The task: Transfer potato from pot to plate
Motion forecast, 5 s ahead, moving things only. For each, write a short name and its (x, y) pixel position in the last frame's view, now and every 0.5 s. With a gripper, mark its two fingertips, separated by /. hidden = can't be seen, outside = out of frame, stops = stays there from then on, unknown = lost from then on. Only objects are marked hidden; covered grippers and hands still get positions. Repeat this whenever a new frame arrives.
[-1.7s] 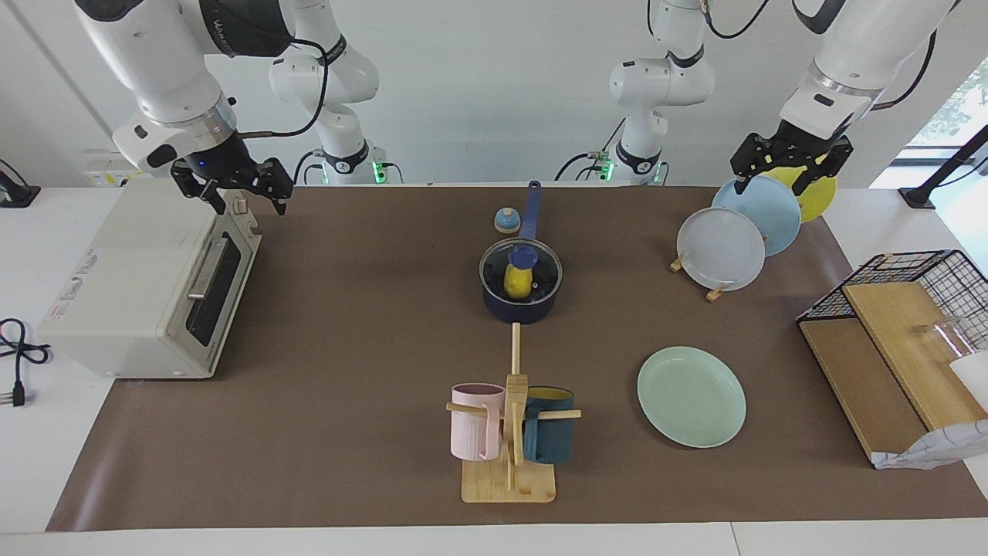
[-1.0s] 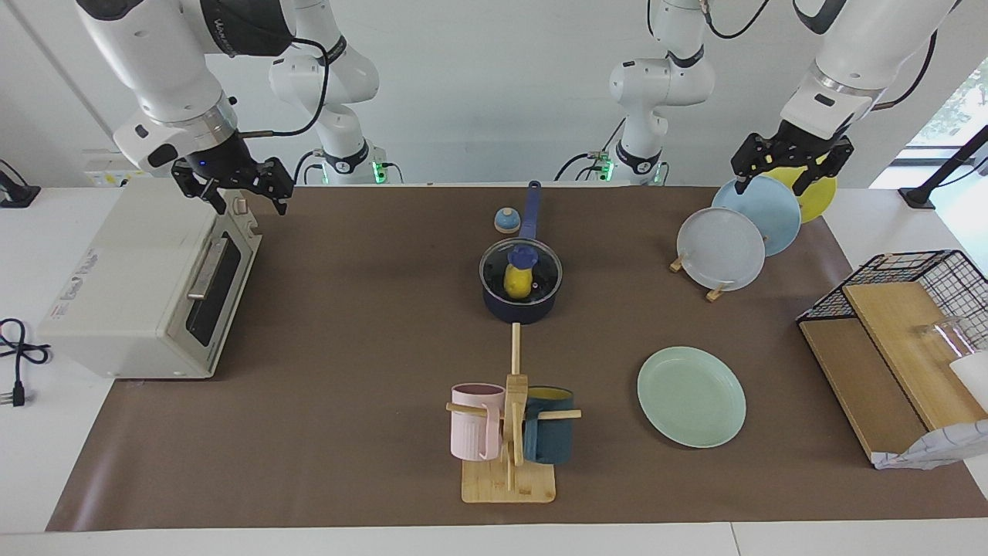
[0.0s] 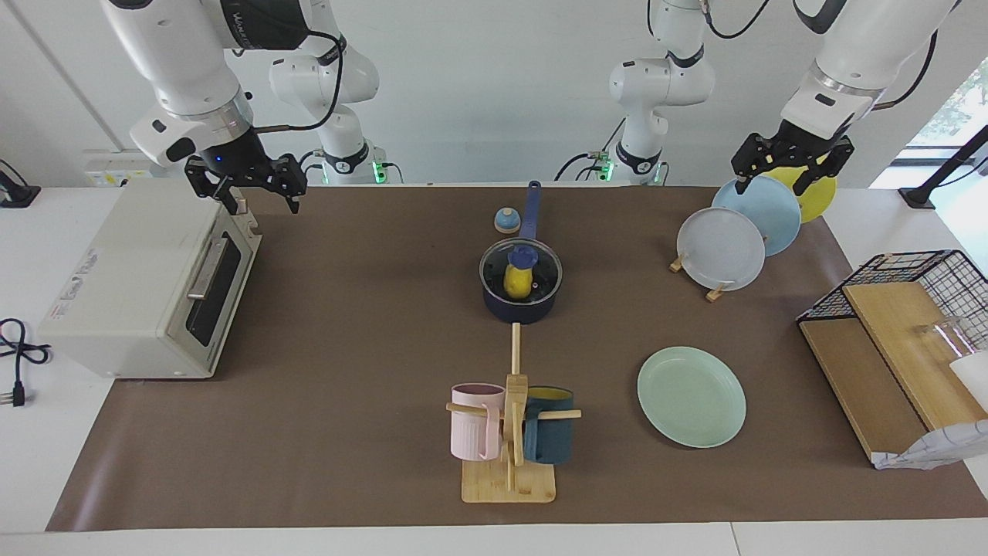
glass lid with blue knob: (520, 270) (520, 270) (520, 270) (520, 270) (520, 270) (520, 270) (520, 270) (520, 270) (520, 270) (503, 277) (437, 290)
robot's left gripper: (743, 190)/(796, 190) (743, 190)/(797, 190) (743, 190)/(797, 191) (743, 191)/(797, 191) (743, 191)/(797, 191) (743, 191)/(797, 191) (743, 191)/(797, 191) (743, 191)/(797, 192) (742, 192)/(796, 192) (740, 193)/(792, 192) (712, 204)/(761, 198)
robot's right gripper: (237, 210)/(294, 209) (279, 210)/(335, 205) (440, 225)/(491, 222) (496, 246)/(544, 242) (500, 259)/(542, 254) (499, 261)/(541, 255) (497, 259)/(538, 253) (503, 262)/(537, 257) (506, 262)/(535, 258) (502, 262)/(531, 258) (418, 279)/(451, 274)

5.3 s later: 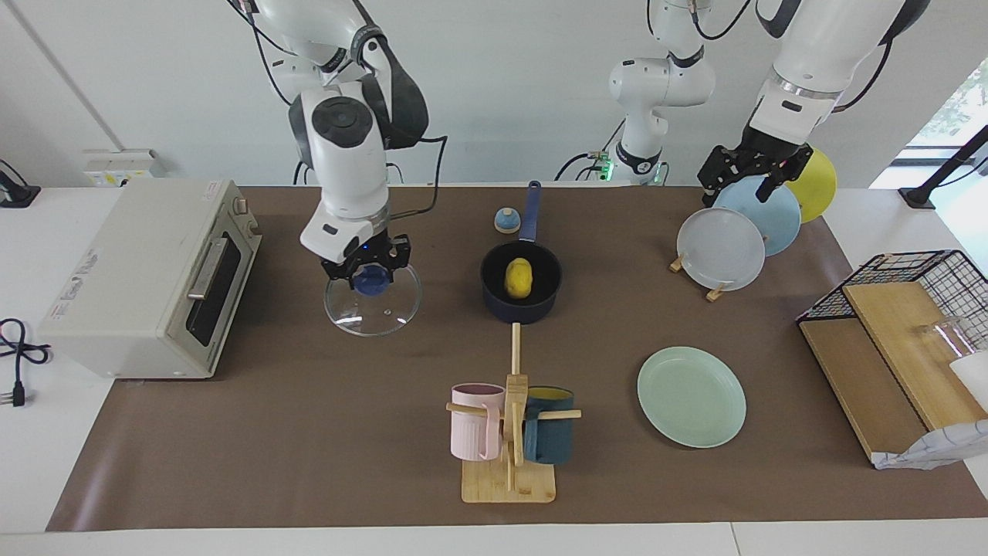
glass lid with blue knob: (372, 298) (314, 315) stops
robot's left gripper: (710, 204)/(760, 198) (677, 203)/(728, 201) (558, 224)/(605, 226) (505, 251)/(548, 253) (508, 257)/(549, 261) (506, 262)/(546, 266) (497, 266)/(536, 269) (494, 264)/(533, 267) (495, 264)/(534, 268) (498, 267)/(534, 270) (504, 269)/(527, 271)
robot's right gripper: (354, 285)/(388, 279) (289, 309)/(320, 300) (293, 308)/(323, 300) (284, 306)/(328, 295) (266, 284)/(316, 274) (249, 239)/(303, 235) (250, 215)/(306, 213) (239, 218)/(294, 218) stops

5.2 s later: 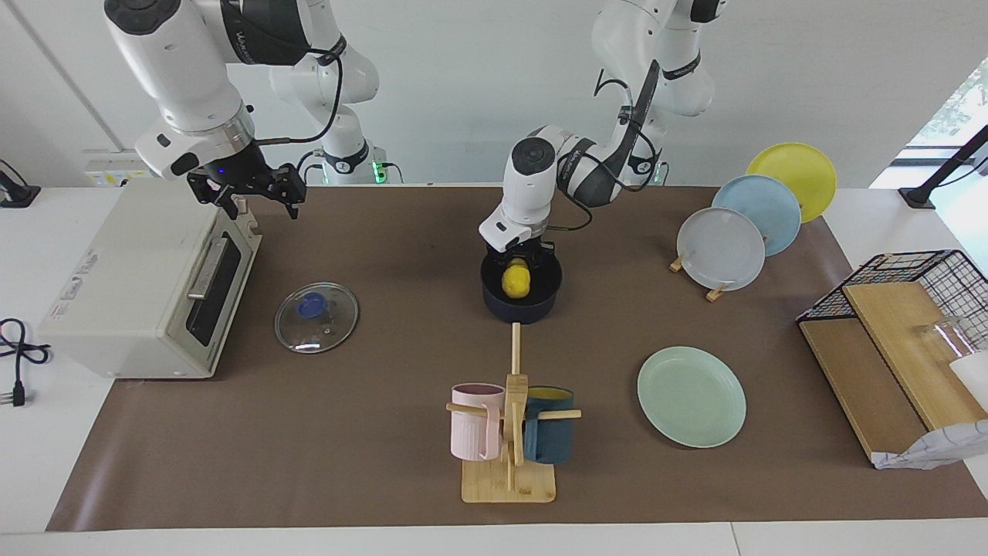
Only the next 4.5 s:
yellow potato: (516, 280) (521, 278) (531, 276) (574, 287) (700, 347) (705, 380) (693, 389) stops
robot's left gripper: (504, 269)/(527, 271) (506, 269)/(529, 270) (517, 264)/(542, 265) (594, 281)/(622, 281) (696, 337)/(724, 339) (683, 373)/(709, 376) (680, 370)/(718, 375) (714, 329)/(764, 332) (749, 244)/(802, 245) (737, 193)/(788, 194)

